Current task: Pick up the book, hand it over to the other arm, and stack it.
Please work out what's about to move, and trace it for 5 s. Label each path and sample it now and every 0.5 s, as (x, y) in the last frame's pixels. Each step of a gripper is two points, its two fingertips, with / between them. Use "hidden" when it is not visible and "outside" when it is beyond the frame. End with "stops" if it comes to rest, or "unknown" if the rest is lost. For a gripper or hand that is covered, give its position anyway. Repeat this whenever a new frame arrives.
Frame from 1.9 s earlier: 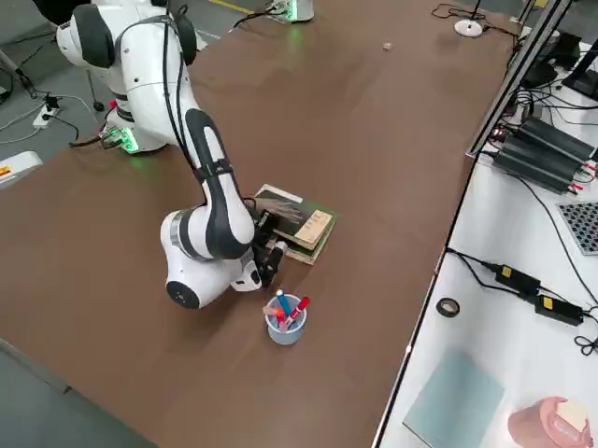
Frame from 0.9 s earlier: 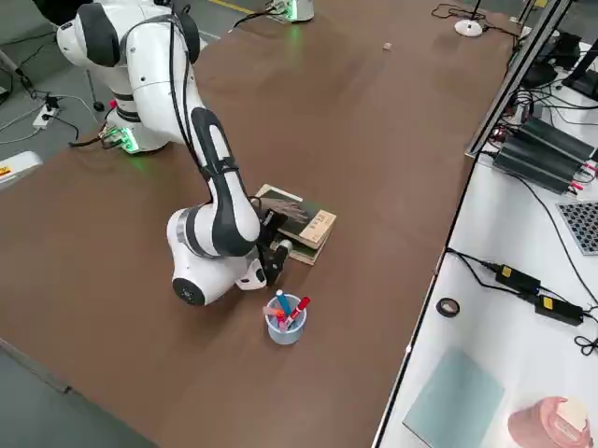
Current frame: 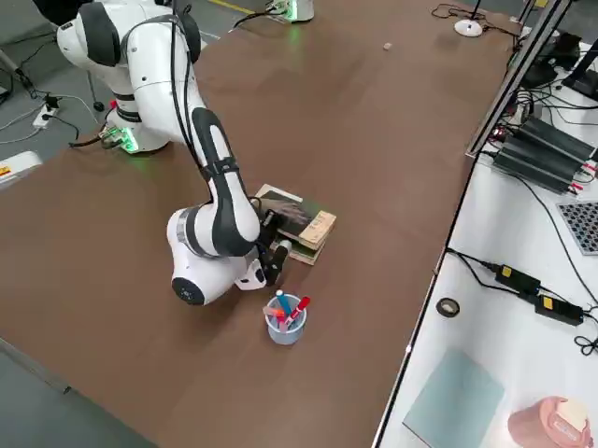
robot's right gripper: (281, 221)/(283, 216) (281, 222)/(283, 216) (281, 222)/(283, 217) (282, 220)/(284, 215) (280, 224)/(284, 213) (276, 231)/(284, 211) (271, 235)/(279, 216) (263, 241)/(272, 221) (260, 238)/(270, 218) (262, 226)/(273, 206) (273, 210)/(288, 187)

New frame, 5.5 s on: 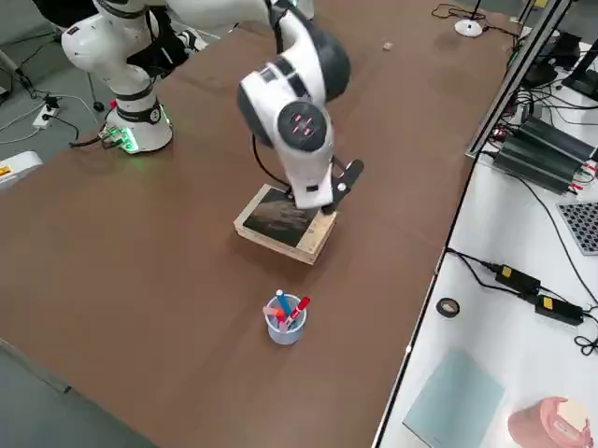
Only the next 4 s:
robot's right gripper: (300, 193)/(317, 170) (314, 168)/(334, 146) (312, 131)/(334, 110) (305, 124)/(327, 104) (309, 122)/(332, 103) (317, 95)/(340, 77) (315, 72)/(339, 56) stops

